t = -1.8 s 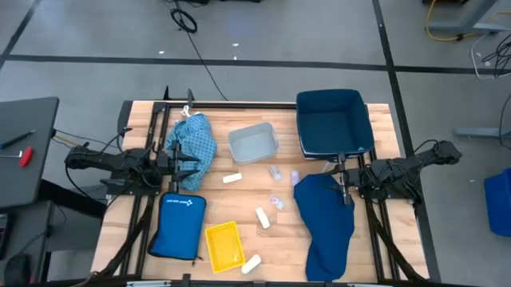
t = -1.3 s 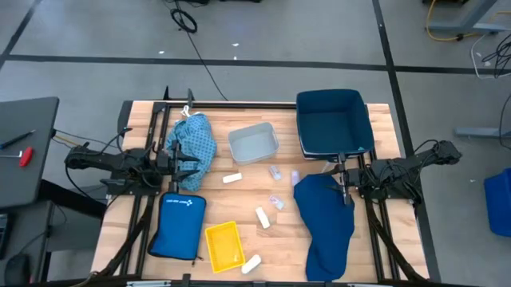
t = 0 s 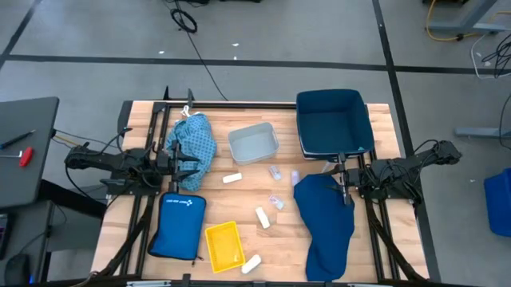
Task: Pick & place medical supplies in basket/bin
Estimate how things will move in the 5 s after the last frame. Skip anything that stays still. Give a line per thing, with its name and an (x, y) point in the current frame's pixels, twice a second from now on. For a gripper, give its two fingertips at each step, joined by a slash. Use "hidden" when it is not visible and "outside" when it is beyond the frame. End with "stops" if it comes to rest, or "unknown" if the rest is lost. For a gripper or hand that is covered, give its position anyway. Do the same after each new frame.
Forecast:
dark blue cloth cap: (326, 224) (326, 224) (326, 224) (326, 224) (326, 224) (326, 224) (326, 224) (326, 224) (326, 225) (330, 228) (334, 231)
robot's left gripper: (200, 160)/(200, 171) (200, 160)/(200, 171) (200, 160)/(200, 170) (200, 161)/(199, 170) (201, 159)/(200, 167) (205, 160)/(205, 173) (206, 155)/(208, 168) (207, 158)/(210, 170) stops
robot's right gripper: (319, 185)/(318, 176) (319, 185)/(318, 176) (320, 184)/(318, 175) (320, 183)/(319, 175) (316, 180)/(316, 172) (308, 179)/(311, 166) (290, 174)/(293, 161) (290, 177)/(294, 165) (293, 180)/(298, 169) (294, 186)/(300, 175) (303, 199)/(308, 188)

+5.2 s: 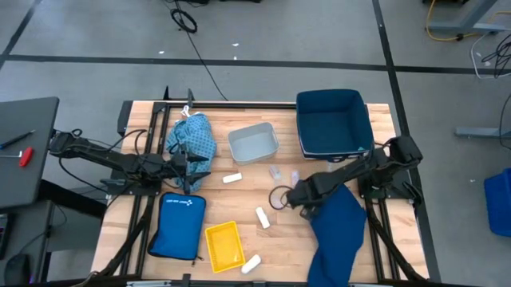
small pale wrapped bandage: (295, 178) hidden hidden hidden hidden hidden (266, 183) (260, 161) (254, 140) (248, 145) (255, 144)
small clear wrapped bandage: (275, 172) (275, 172) (275, 172) (275, 172) (273, 172) (271, 171) (269, 169) (267, 168) stops
robot's right gripper: (315, 207)/(320, 197) (300, 203)/(306, 192) (290, 185)/(297, 176) (287, 183)/(294, 174) (285, 192)/(289, 184) (283, 196)/(285, 189) (259, 187)/(260, 180) (249, 156)/(251, 149) (251, 144)/(254, 138) (247, 149)/(249, 143) (255, 148)/(257, 143)

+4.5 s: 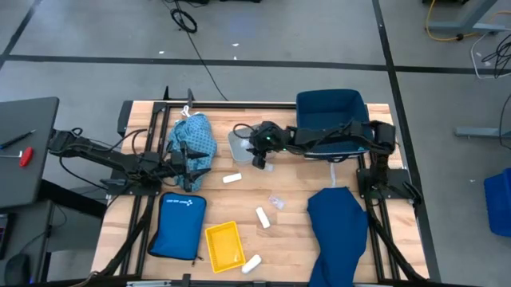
small clear wrapped bandage: (266, 166) (266, 166) (266, 166) (266, 166) (266, 166) hidden hidden hidden hidden hidden (225, 183)
robot's right gripper: (247, 149)/(249, 143) (255, 148)/(257, 143) (256, 151)/(258, 142) (252, 148)/(255, 138) (254, 167)/(255, 155) (268, 175)/(269, 163) (264, 172)/(265, 160) (263, 174)/(264, 162) (263, 177)/(263, 171) (245, 193)/(244, 187) (222, 188)/(220, 181)

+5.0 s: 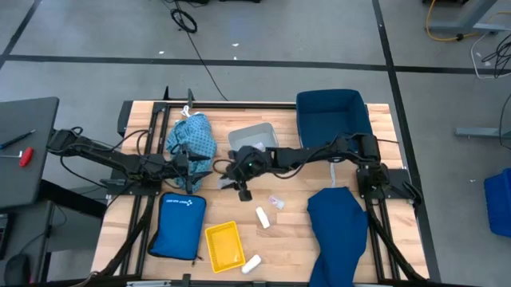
small clear wrapped bandage: (225, 183) (212, 166) (238, 141) hidden hidden hidden hidden hidden (259, 146) stops
robot's right gripper: (222, 188)/(220, 181) (210, 169)/(210, 162) (235, 138)/(237, 132) (255, 145)/(257, 139) (256, 152)/(259, 140) (257, 164)/(256, 151) (273, 194)/(272, 181) (281, 201)/(282, 188) (278, 210)/(280, 198) (271, 218)/(275, 206) (270, 218)/(275, 206)

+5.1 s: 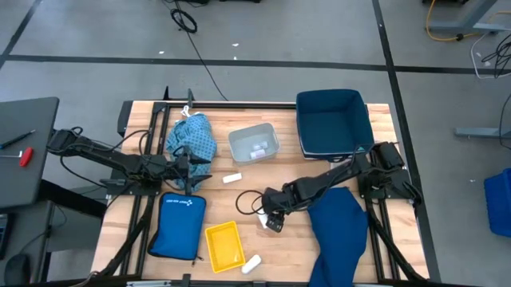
wrapped bandage with pink label: hidden hidden hidden (244, 198) (236, 170) (247, 139) hidden hidden hidden hidden (260, 140)
robot's right gripper: (271, 218)/(277, 207) (272, 214)/(275, 204) (271, 205)/(272, 198) (245, 201)/(245, 194) (233, 174)/(233, 166) (247, 143)/(248, 136) (259, 145)/(260, 138) (254, 144)/(256, 134) (236, 147)/(237, 136) (227, 173)/(225, 159) (236, 203)/(231, 190)

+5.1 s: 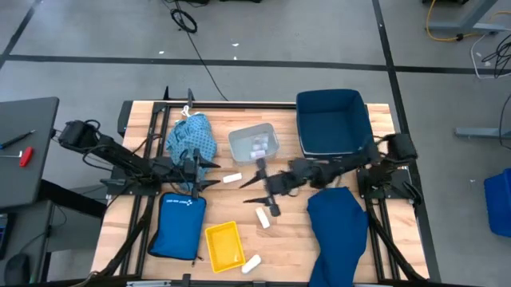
white gauze roll: (232, 178) (232, 178) (232, 178) (232, 178) (233, 178) (235, 179) (245, 181) (251, 169) (255, 160) (257, 161) (265, 162)
robot's left gripper: (221, 167)/(221, 181) (229, 168)/(229, 182) (231, 169)/(233, 182) (229, 172)/(231, 183) (230, 172)/(232, 181) (234, 181)/(234, 183) (249, 182)/(249, 184) (256, 166)/(256, 169) (256, 159)/(257, 162) (257, 161)/(257, 164) (270, 162)/(270, 165)
robot's right gripper: (244, 200)/(240, 187) (290, 187)/(290, 174) (300, 183)/(301, 170) (300, 182)/(301, 170) (300, 181)/(301, 169) (300, 181)/(301, 169) (300, 181)/(301, 169) (289, 171)/(291, 159) (275, 161)/(278, 150) (274, 164)/(279, 147) (273, 167)/(276, 148)

